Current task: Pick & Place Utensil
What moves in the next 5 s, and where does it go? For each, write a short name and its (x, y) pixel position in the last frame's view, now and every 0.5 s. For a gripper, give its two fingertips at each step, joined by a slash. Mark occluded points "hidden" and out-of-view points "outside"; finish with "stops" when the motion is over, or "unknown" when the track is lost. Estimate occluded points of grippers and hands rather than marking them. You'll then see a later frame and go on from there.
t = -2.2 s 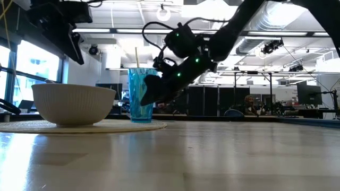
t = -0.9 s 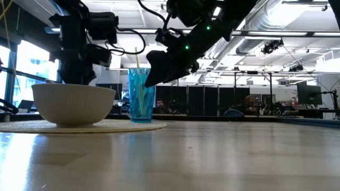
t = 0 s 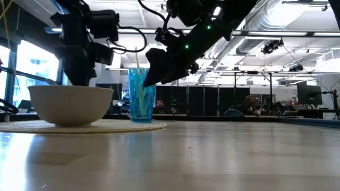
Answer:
white ribbed bowl: (71, 105) (89, 103) (90, 104) (91, 105) (93, 106) (95, 107) stops
robot's left gripper: (86, 98)/(86, 98) (93, 94)/(93, 94) (92, 102)/(92, 102) (92, 103)/(92, 103) (93, 101)/(93, 101) (95, 100)/(95, 100) (95, 101)/(96, 100) (92, 99)/(93, 98) (92, 78)/(93, 76) (87, 74)/(88, 71) (87, 72)/(89, 69)
robot's right gripper: (144, 85)/(161, 83) (144, 85)/(161, 83) (143, 85)/(160, 84) (142, 85)/(159, 84) (143, 85)/(159, 84) (143, 85)/(160, 84) (152, 78)/(167, 78) (168, 92)/(182, 88) (174, 104)/(183, 104) (177, 107)/(177, 107) (173, 118)/(173, 118)

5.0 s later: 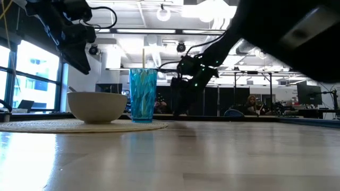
metal fork: (154, 119) (155, 118) (162, 117) (193, 120) (213, 122) (215, 122) (214, 122) (212, 120) (201, 103) (190, 85) (171, 76)
robot's left gripper: (87, 72)/(89, 69) (87, 72)/(89, 69) (87, 72)/(89, 69) (87, 72)/(89, 69) (86, 73)/(88, 70) (87, 72)/(89, 69) (97, 67)/(98, 63) (95, 51)/(95, 46) (96, 25)/(91, 17) (100, 33)/(95, 22) (122, 58)/(121, 39)
robot's right gripper: (173, 117)/(173, 117) (174, 120)/(174, 120) (184, 125)/(184, 125) (217, 124)/(217, 124) (228, 114)/(228, 114) (210, 120)/(212, 119) (215, 127)/(217, 126) (217, 128)/(217, 128) (223, 122)/(223, 122) (209, 97)/(209, 96) (182, 78)/(182, 77)

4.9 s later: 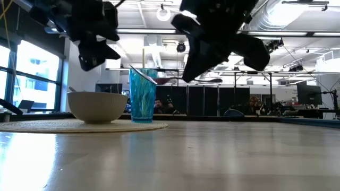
metal fork: (174, 79) (159, 67) (155, 65) hidden hidden (117, 16) (117, 15) (116, 14) (117, 15) (118, 17) (126, 27)
robot's left gripper: (119, 57)/(118, 41) (134, 66)/(137, 43) (144, 71)/(148, 50) (144, 65)/(144, 64) (129, 49)/(129, 48) (106, 29)/(106, 28) (108, 28)/(108, 28) (112, 23)/(112, 23) (113, 24)/(113, 24) (113, 24)/(113, 24) (117, 29)/(115, 25)
robot's right gripper: (186, 80)/(186, 80) (167, 68)/(167, 68) (164, 66)/(164, 65) (164, 65)/(163, 65) (166, 46)/(163, 40) outside outside outside outside/(158, 1) outside outside

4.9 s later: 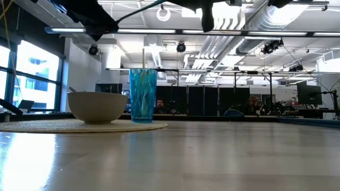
metal fork: (121, 19) (143, 56) (132, 71) (122, 86) (117, 94) stops
robot's left gripper: (117, 28)/(115, 25) (108, 25)/(106, 22) (92, 36)/(92, 34) (88, 40)/(87, 37) (87, 40)/(87, 37) (87, 37)/(86, 33) (81, 26)/(80, 22) (87, 24)/(85, 19) (97, 25)/(95, 20) (92, 24)/(90, 20) (90, 28)/(87, 24)
robot's right gripper: outside (172, 31)/(172, 31) (154, 46)/(154, 47) (144, 61)/(145, 61) (142, 75)/(142, 75) (135, 75)/(139, 78) (138, 67)/(146, 71) (180, 49)/(182, 50) (250, 39)/(250, 39) (259, 40)/(259, 40) (260, 38)/(260, 38)

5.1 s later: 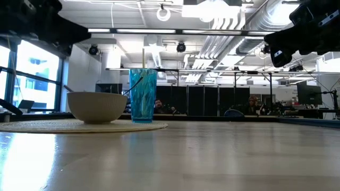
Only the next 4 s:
robot's left gripper: (90, 34)/(87, 30) (83, 33)/(81, 29) (85, 42)/(82, 38) (85, 46)/(85, 45) (85, 47)/(85, 47) (85, 47)/(85, 47) (85, 56)/(85, 56) stops
robot's right gripper: (263, 39)/(263, 39) (261, 43)/(261, 43) (277, 37)/(277, 37) (272, 43)/(271, 43) stops

